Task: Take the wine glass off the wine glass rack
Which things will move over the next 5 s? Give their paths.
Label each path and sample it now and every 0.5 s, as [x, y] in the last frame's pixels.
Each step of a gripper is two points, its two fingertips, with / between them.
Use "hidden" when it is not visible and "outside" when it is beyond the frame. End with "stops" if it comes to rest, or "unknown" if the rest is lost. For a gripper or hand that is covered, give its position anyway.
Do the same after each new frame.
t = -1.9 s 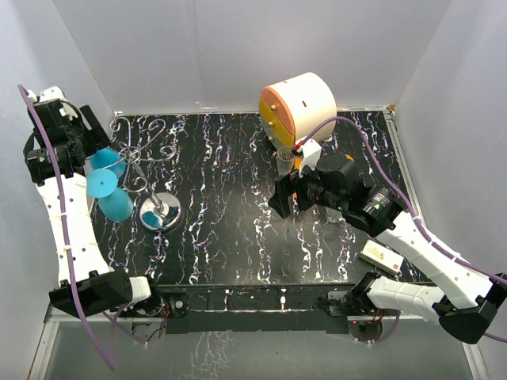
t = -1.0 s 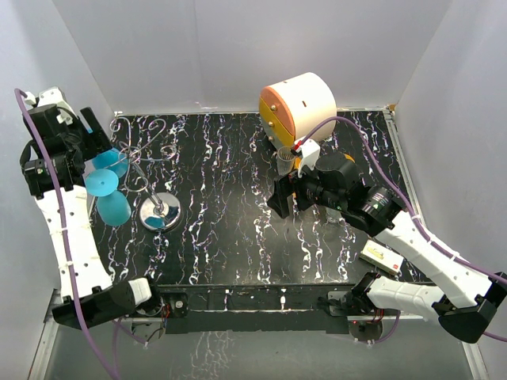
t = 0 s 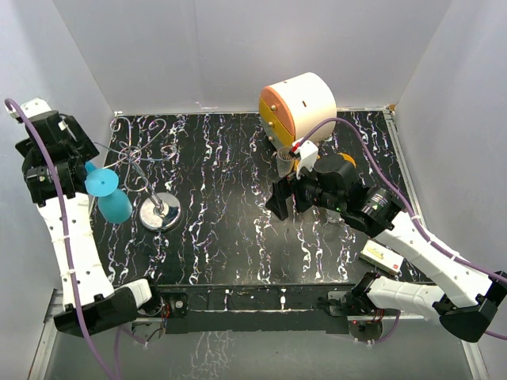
blue plastic wine glass: [81, 166] [82, 85] [139, 78] [200, 113] [223, 140] [249, 163] [299, 204] [311, 213] [311, 211] stops
robot's left gripper: [53, 165]/[79, 150] [47, 92]/[72, 76] [112, 56]/[113, 45] [167, 112]/[163, 108] [176, 128]/[175, 123] [170, 127]/[176, 121] [151, 114]/[167, 109] [128, 124]/[153, 113] [114, 137]/[143, 124] [91, 180]/[124, 162] [77, 211]/[112, 188]
robot's right gripper: [266, 204]/[290, 188] [263, 193]/[288, 180] [237, 138]/[260, 130] [228, 115]/[231, 109] [232, 141]/[232, 141] [261, 165]/[261, 164] [297, 211]/[298, 211] [304, 205]/[305, 204] [303, 205]/[304, 205] [299, 208]/[305, 206] [284, 187]/[313, 178]

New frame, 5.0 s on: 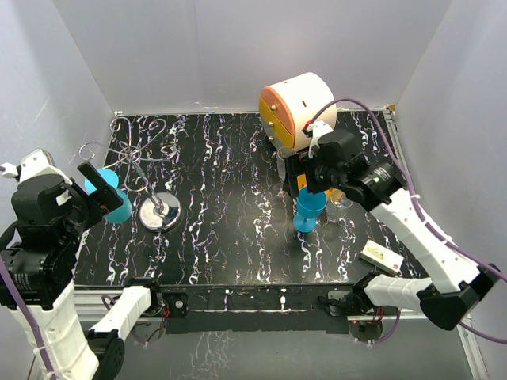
turquoise plastic wine glass: [110, 196] [109, 198] [110, 197] [110, 197] [110, 198] [110, 197] [110, 197] [107, 195] [98, 190] [111, 181] [116, 190]
robot's left gripper: [76, 211]/[112, 188] [80, 186]/[119, 172] [74, 187]/[113, 173] [79, 188]/[118, 174] [80, 191]/[118, 176] [83, 190]/[114, 177] [81, 188]/[110, 176] [77, 187]/[107, 174] [67, 181]/[97, 168] [83, 171]/[113, 160] [87, 182]/[117, 172]

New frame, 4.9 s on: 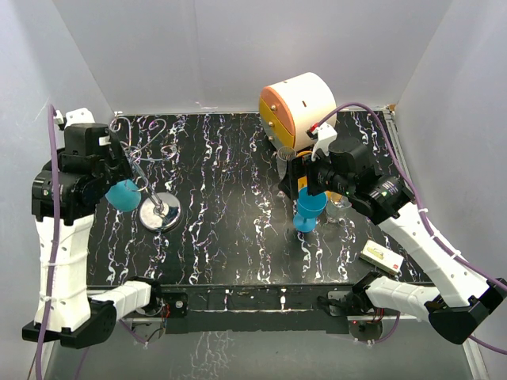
turquoise plastic wine glass: [115, 188] [122, 198] [151, 191] [203, 163] [223, 173] [247, 188] [272, 203] [283, 210] stops
robot's left gripper: [87, 179]/[117, 169] [82, 200]/[113, 188] [103, 188]/[127, 180] [154, 161]/[166, 153] [164, 166]/[176, 156] [123, 184]/[148, 172] [114, 188]/[144, 177] [106, 191]/[137, 179] [105, 192]/[136, 180] [107, 169]/[140, 157] [94, 117]/[131, 108]
robot's right gripper: [279, 184]/[306, 174] [277, 185]/[304, 175] [251, 181]/[264, 177] [232, 170]/[227, 170] [240, 174]/[239, 174] [248, 199]/[249, 198] [267, 206]/[268, 205] [272, 209]/[273, 209] [261, 203]/[274, 199] [265, 154]/[299, 144] [369, 110]/[409, 114]

